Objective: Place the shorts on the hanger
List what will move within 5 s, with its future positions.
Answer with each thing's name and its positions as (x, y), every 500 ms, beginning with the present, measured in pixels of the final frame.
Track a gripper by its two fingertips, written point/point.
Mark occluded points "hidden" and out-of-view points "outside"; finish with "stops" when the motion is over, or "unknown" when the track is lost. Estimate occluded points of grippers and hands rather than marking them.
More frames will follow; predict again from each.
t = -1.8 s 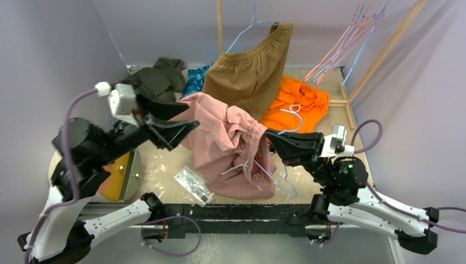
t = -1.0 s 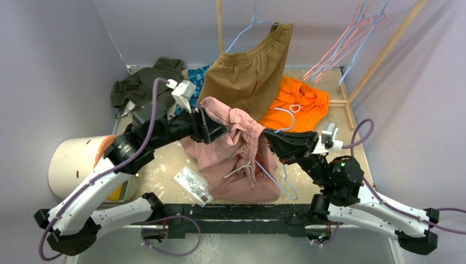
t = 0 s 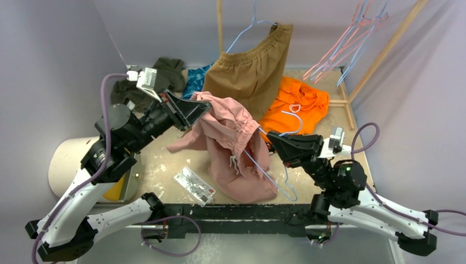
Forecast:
pink shorts: (230, 146) (228, 149) (226, 151) (225, 152) (226, 156) (226, 162) (226, 165) (227, 168) (227, 169) (222, 164) (220, 161)
light blue wire hanger: (259, 147) (257, 147) (257, 147) (259, 148) (259, 153) (259, 156) (252, 157) (246, 158) (242, 158) (236, 151) (239, 151)
robot's left gripper: (211, 103)/(211, 103) (215, 112)/(225, 115) (190, 107)/(204, 115) (186, 97)/(198, 116) (232, 104)/(238, 128) (239, 129)/(240, 143) (242, 142)/(241, 147) (248, 144)/(247, 150) (250, 146)/(249, 155) (244, 136)/(242, 162) (211, 120)/(214, 153)
robot's right gripper: (267, 133)/(267, 133) (261, 135)/(261, 135) (264, 134)/(264, 134) (271, 136)/(271, 136) (267, 142)/(267, 142) (263, 145)/(263, 145) (252, 147)/(252, 147) (246, 143)/(246, 143) (238, 144)/(238, 144) (240, 142)/(240, 142) (247, 141)/(247, 141)

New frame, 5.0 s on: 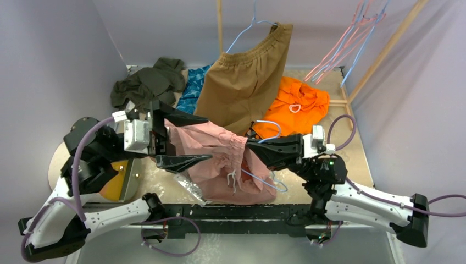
pink shorts: (220, 160) (226, 161) (226, 164) (224, 166) (222, 165) (224, 162) (225, 164) (225, 167) (224, 168) (224, 171) (224, 173)
light blue wire hanger: (239, 151) (250, 153) (249, 155) (246, 156) (244, 156) (245, 153) (246, 154) (246, 155) (245, 155) (248, 158) (249, 159)
robot's left gripper: (210, 120)/(213, 153) (214, 122)/(219, 147) (223, 131)/(225, 141) (242, 135)/(242, 147) (241, 131)/(241, 155) (228, 120)/(230, 150) (234, 116)/(237, 146) (240, 132)/(241, 152) (246, 143)/(246, 153) stops

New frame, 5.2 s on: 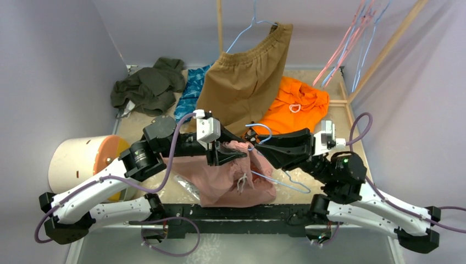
light blue wire hanger: (250, 158) (251, 159) (261, 164) (254, 161) (245, 159) (244, 169) (242, 171) (240, 171) (240, 171) (241, 171) (237, 165)
robot's left gripper: (246, 143)/(247, 153) (246, 143)/(247, 153) (256, 148)/(256, 158) (259, 151)/(258, 160) (237, 143)/(239, 152) (239, 158)/(240, 167) (242, 148)/(241, 170) (230, 148)/(232, 172) (229, 152)/(230, 167) (238, 164)/(238, 169) (239, 164)/(239, 166)
robot's right gripper: (255, 144)/(257, 136) (256, 133)/(256, 133) (255, 132)/(255, 132) (259, 135)/(259, 135) (248, 137)/(248, 137) (247, 145)/(247, 145) (243, 146)/(243, 146) (243, 148)/(243, 148) stops

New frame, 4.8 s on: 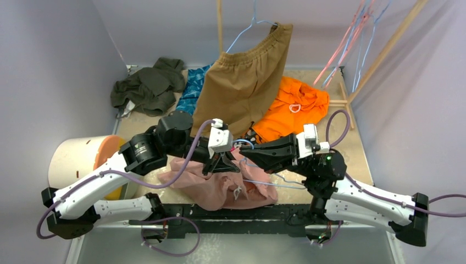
pink shorts: (221, 181) (220, 179) (210, 163) (210, 160) (210, 159) (210, 160) (211, 163) (216, 171) (216, 171) (219, 169) (230, 163)
light blue wire hanger: (242, 171) (227, 154) (189, 117) (188, 112) (188, 111) (190, 114) (201, 126) (214, 144) (212, 149) (217, 150) (231, 143)
robot's left gripper: (240, 167)/(240, 169) (227, 151)/(228, 153) (182, 119)/(184, 120) (182, 114)/(184, 115) (181, 114)/(183, 115) (184, 116)/(186, 117) (194, 128)/(196, 129) (209, 146)/(210, 148) (202, 150)/(203, 151) (207, 151)/(208, 152) (230, 140)/(231, 142)
robot's right gripper: (241, 150)/(241, 150) (244, 153)/(250, 128) (259, 130)/(272, 123) (237, 141)/(253, 141) (233, 130)/(244, 131) (233, 126)/(238, 127) (246, 127)/(246, 127) (259, 131)/(259, 131) (269, 131)/(269, 131) (270, 127)/(270, 127) (242, 119)/(242, 119)

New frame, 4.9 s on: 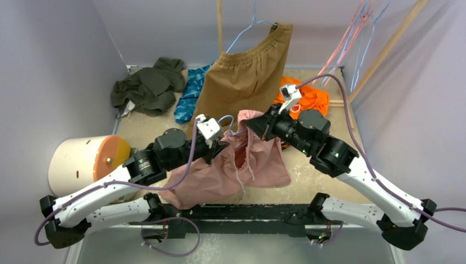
pink shorts: (229, 164) (235, 154) (238, 144) (241, 150) (245, 156) (248, 158) (249, 159) (248, 161) (246, 163) stops
light blue wire hanger: (231, 144) (233, 138) (230, 131) (234, 138) (238, 145) (237, 147) (237, 150) (237, 151) (236, 152) (238, 148) (243, 142)
robot's left gripper: (228, 141)/(229, 143) (232, 135)/(233, 137) (231, 129)/(232, 131) (236, 134)/(237, 135) (236, 145)/(237, 146) (234, 145)/(235, 146) (236, 148)/(236, 150) (235, 150)/(236, 152) (234, 151)/(235, 152) (218, 147)/(221, 153) (199, 132)/(208, 147)
robot's right gripper: (246, 121)/(246, 121) (239, 112)/(239, 112) (240, 104)/(240, 104) (237, 112)/(237, 112) (236, 129)/(239, 126) (245, 133)/(253, 123) (239, 125)/(247, 111) (229, 133)/(233, 118) (223, 131)/(223, 131) (235, 125)/(235, 125) (241, 120)/(241, 120)

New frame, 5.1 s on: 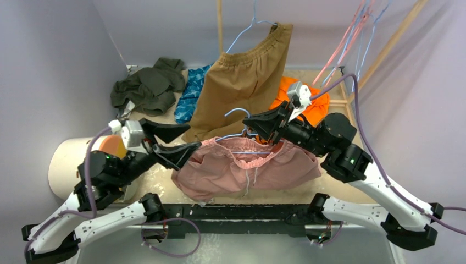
pink shorts: (245, 166) (246, 163) (248, 162) (248, 160) (248, 160) (248, 159) (249, 158) (249, 159) (249, 160) (247, 163) (248, 167)
light blue wire hanger: (244, 140) (250, 136) (251, 134) (252, 132) (251, 133) (252, 132) (253, 133) (251, 133) (252, 134) (254, 141) (258, 148)
robot's left gripper: (191, 125)/(201, 141) (223, 124)/(232, 137) (259, 140)/(264, 155) (278, 153)/(282, 167) (280, 152)/(283, 159) (273, 144)/(274, 145) (266, 144)/(266, 145) (272, 145)/(273, 145) (258, 134)/(268, 150) (188, 118)/(199, 135) (211, 136)/(218, 153)
robot's right gripper: (244, 118)/(244, 118) (257, 111)/(257, 111) (260, 108)/(260, 108) (260, 106)/(260, 106) (259, 107)/(259, 107) (261, 107)/(261, 107) (264, 108)/(264, 108) (261, 108)/(261, 108) (262, 109)/(262, 109) (268, 118)/(268, 118) (267, 127)/(267, 127)

